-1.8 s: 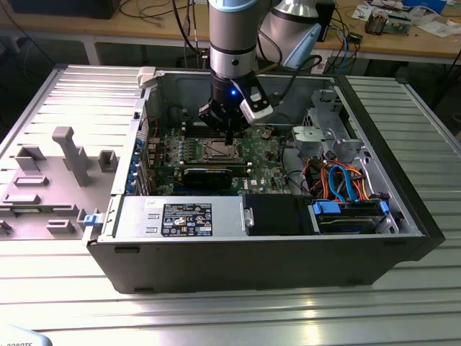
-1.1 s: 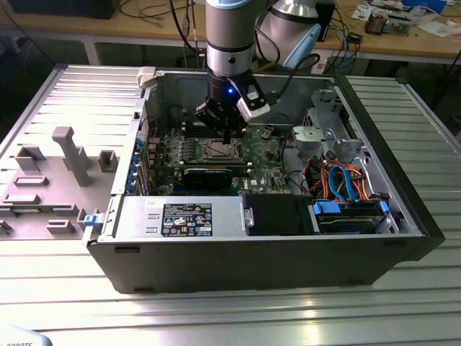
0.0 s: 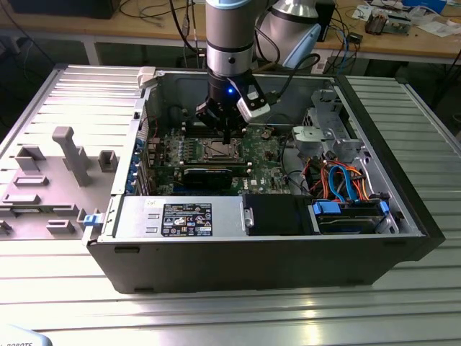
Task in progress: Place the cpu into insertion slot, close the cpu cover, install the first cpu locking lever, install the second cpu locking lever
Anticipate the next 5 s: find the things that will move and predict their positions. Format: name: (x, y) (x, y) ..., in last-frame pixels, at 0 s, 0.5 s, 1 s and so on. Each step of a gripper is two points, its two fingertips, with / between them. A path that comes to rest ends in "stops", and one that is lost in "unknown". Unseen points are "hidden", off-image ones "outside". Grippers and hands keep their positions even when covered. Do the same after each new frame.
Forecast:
gripper: (227, 142)/(226, 142) (227, 142)/(226, 142) (225, 142)/(225, 142) (224, 143)/(224, 143) (224, 147)/(224, 147) (223, 150)/(222, 150) (217, 151)/(217, 151) (212, 153)/(211, 153) (211, 155)/(211, 155) stops

